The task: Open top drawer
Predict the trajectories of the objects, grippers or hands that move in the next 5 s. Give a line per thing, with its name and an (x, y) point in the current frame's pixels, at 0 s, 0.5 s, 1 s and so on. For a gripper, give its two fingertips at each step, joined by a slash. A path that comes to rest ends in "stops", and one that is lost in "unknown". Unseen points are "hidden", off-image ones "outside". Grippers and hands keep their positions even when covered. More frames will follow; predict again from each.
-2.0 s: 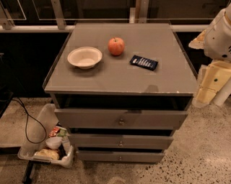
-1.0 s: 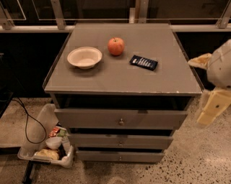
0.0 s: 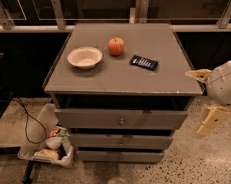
robot gripper with tan fingers: (185, 74)/(196, 136) (184, 82)/(192, 141) (181, 93)/(188, 147) (179, 93)/(186, 147) (173, 96)/(180, 148) (169, 97)/(175, 148) (165, 99)/(169, 147) (160, 101)/(164, 144) (156, 104)/(159, 142) (152, 107)/(154, 136) (151, 109)/(152, 125)

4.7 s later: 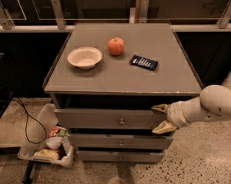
gray top drawer: (121, 112) (121, 113) (121, 114) (121, 115) (120, 117) (120, 117) (121, 117) (121, 117) (121, 117) (121, 118) (121, 119)
robot gripper with tan fingers: (151, 108)/(152, 132) (151, 110)/(152, 122) (151, 112)/(152, 120) (151, 114)/(152, 121) (150, 116)/(152, 124) (151, 116)/(152, 124) (151, 116)/(152, 130) (152, 112)/(155, 140) (154, 110)/(157, 141) (154, 114)/(155, 136) (154, 118)/(154, 131)

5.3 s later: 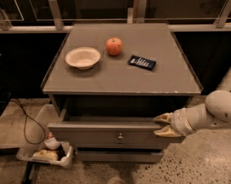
gray top drawer: (119, 120) (120, 120) (120, 120) (120, 122) (120, 123) (119, 126) (119, 129) (119, 130) (119, 132) (119, 133) (120, 135)
robot gripper with tan fingers: (153, 120)/(154, 132) (154, 120)/(154, 132) (154, 120)/(154, 133) (157, 122)/(159, 151) (162, 125)/(164, 159) (162, 131)/(164, 153) (161, 139)/(164, 153) (162, 140)/(164, 155) (164, 142)/(169, 164) (167, 144)/(176, 178) (168, 149)/(171, 170)

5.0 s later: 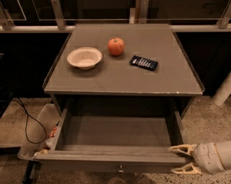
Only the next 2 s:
robot gripper with tan fingers: (168, 149)/(171, 170) (170, 152)/(172, 170) (170, 153)/(172, 170) (170, 150)/(178, 176) (171, 141)/(192, 183)

